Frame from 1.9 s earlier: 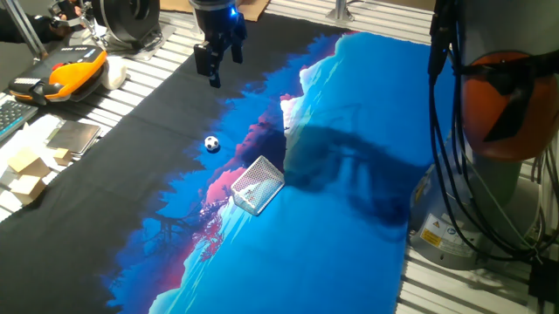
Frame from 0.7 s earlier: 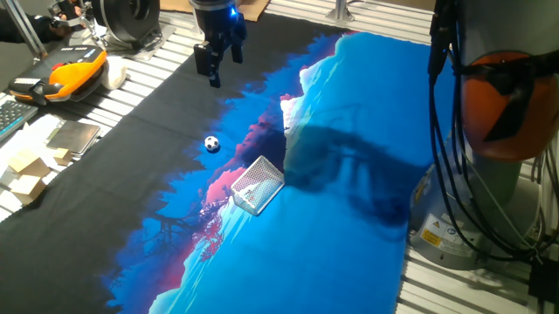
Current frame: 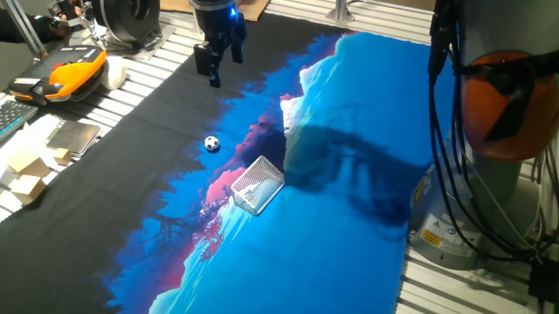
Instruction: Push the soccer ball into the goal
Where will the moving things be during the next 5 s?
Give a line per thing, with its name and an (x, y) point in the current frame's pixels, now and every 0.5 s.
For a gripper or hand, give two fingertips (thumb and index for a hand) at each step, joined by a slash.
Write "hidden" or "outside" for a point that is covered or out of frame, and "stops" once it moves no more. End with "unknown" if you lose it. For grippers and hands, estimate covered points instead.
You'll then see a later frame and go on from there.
gripper: (216, 84)/(238, 61) (218, 83)/(238, 68) (226, 80)/(233, 75) (229, 78)/(229, 78) stops

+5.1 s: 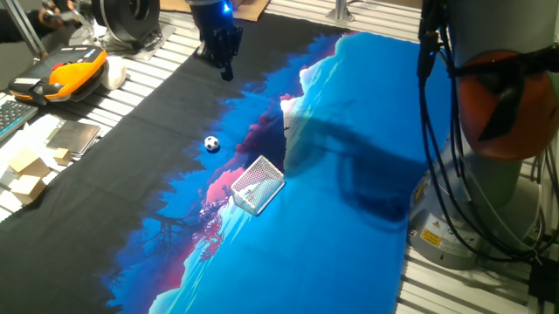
gripper: (228, 78)/(228, 78) (228, 78)/(228, 78) (227, 78)/(227, 78) (227, 78)/(227, 78) (227, 77)/(227, 77) (224, 77)/(224, 77) (207, 85)/(207, 85) (194, 99)/(197, 97) (195, 113)/(198, 112) (194, 122)/(202, 118) (201, 138)/(210, 133)

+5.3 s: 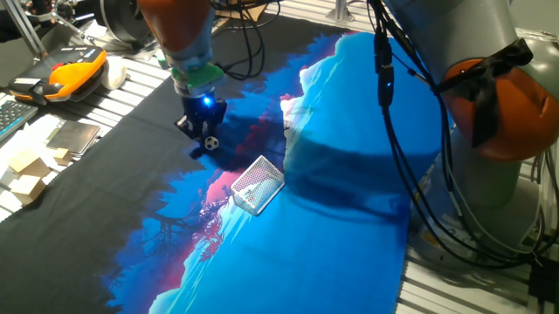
small black and white soccer ball: (211, 143) (214, 149) (217, 155) (219, 163) (227, 164) (237, 160) (235, 161) (234, 161) (233, 161) (240, 169) (244, 168)
gripper: (201, 141)/(211, 135) (204, 147)/(214, 142) (207, 152)/(216, 147) (207, 160)/(217, 155) (212, 164)/(216, 160) (216, 165)/(218, 162) (209, 158)/(218, 153) (215, 152)/(224, 146) (219, 155)/(228, 149) (230, 162)/(233, 160) (227, 164)/(230, 162)

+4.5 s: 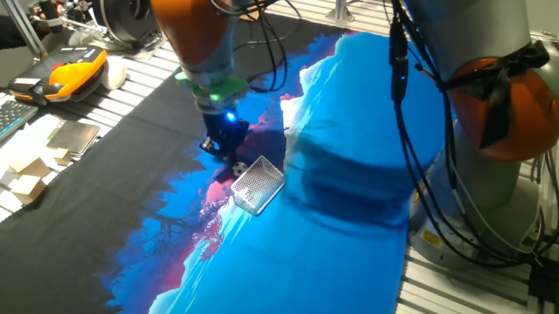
small black and white soccer ball: (240, 169) (244, 168) (245, 169) (246, 170) (246, 170) (247, 170) (247, 170) (249, 171) (252, 172) (256, 173) (259, 177)
operator's hand: (47, 19)/(59, 10) (45, 17)/(57, 9) (46, 17)/(58, 9) (46, 17)/(58, 9) (45, 17)/(57, 8) (42, 15)/(54, 7) (35, 8)/(47, 3) (31, 5)/(43, 1) (33, 6)/(44, 1) stops
gripper: (229, 162)/(232, 160) (227, 163)/(230, 161) (228, 162)/(230, 161) (232, 165)/(232, 165) (229, 162)/(229, 162) (228, 161)/(228, 161) (228, 161)/(228, 161) (230, 162)/(230, 162) (240, 169)/(240, 169) (245, 169)/(245, 169) (244, 171)/(244, 171)

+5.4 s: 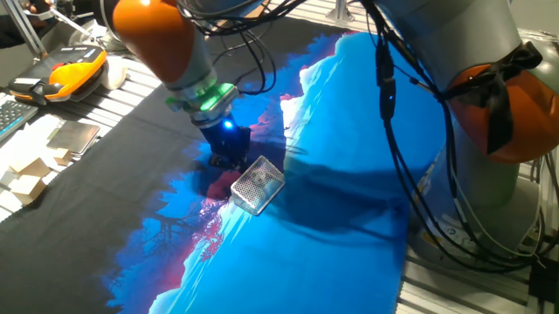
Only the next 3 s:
gripper: (244, 170)/(244, 170) (248, 172)/(248, 172) (252, 173)/(252, 173) (242, 164)/(242, 164) (233, 141)/(233, 141) (237, 116)/(237, 116) (243, 109)/(243, 109)

